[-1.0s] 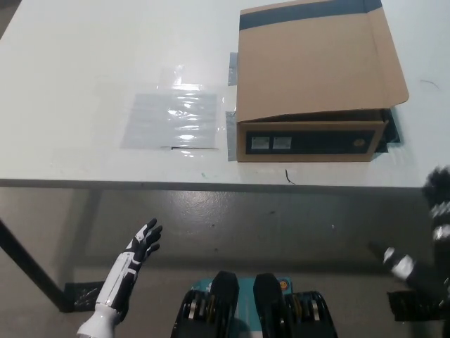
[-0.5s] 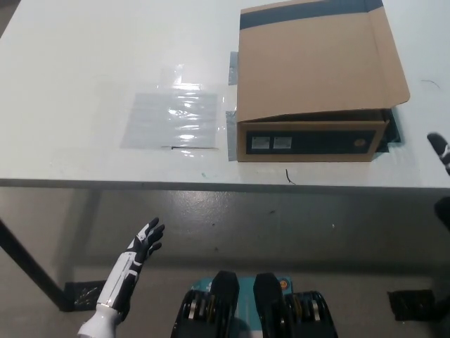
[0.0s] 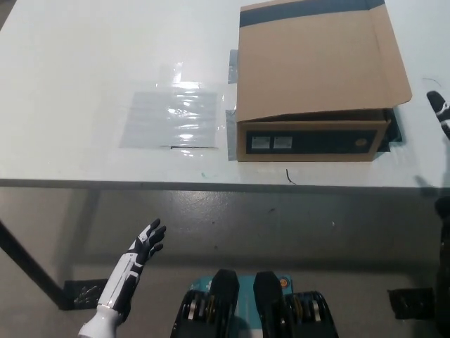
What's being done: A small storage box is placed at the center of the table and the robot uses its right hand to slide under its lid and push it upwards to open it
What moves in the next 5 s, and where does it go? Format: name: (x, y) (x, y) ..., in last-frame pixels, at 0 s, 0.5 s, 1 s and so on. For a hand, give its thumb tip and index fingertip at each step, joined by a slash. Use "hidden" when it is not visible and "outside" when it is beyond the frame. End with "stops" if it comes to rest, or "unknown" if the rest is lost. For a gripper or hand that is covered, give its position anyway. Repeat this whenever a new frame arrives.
left robot hand: (158, 220)/(165, 227) (158, 220)/(165, 227) (158, 220)/(165, 227) (159, 219)/(165, 226) (159, 218)/(165, 225) (159, 218)/(165, 225) (159, 218)/(165, 225) (159, 218)/(165, 225) (159, 216)/(166, 223) (160, 212)/(166, 219) (161, 211)/(167, 218)
right robot hand: (431, 94)/(449, 67) (423, 76)/(434, 60) (410, 65)/(418, 56) (407, 69)/(413, 64) (411, 69)/(417, 67) (402, 73)/(415, 67) (396, 74)/(409, 67) (408, 54)/(408, 49) (411, 49)/(401, 49) (396, 63)/(394, 63) (388, 66)/(389, 63)

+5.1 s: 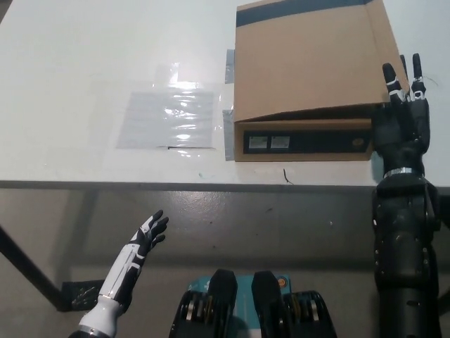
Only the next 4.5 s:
brown cardboard box lid: (314, 55) (311, 40) (288, 30) (170, 35) (161, 68) (171, 81) (158, 52) (160, 54) stops
left robot hand: (161, 211)/(167, 218) (161, 211)/(168, 218) (163, 210)/(169, 217) (164, 208)/(170, 215) (169, 202)/(176, 209) (174, 199)/(180, 206) (174, 203)/(180, 210) (174, 208)/(180, 215) stops
right robot hand: (387, 66)/(388, 62) (347, 48)/(357, 41) (275, 55)/(295, 45) (187, 83)/(205, 78) (142, 122)/(171, 104) (132, 131)/(161, 112) (145, 74)/(181, 46) (224, 27)/(270, 0) (367, 173)/(411, 129) (373, 280)/(414, 232)

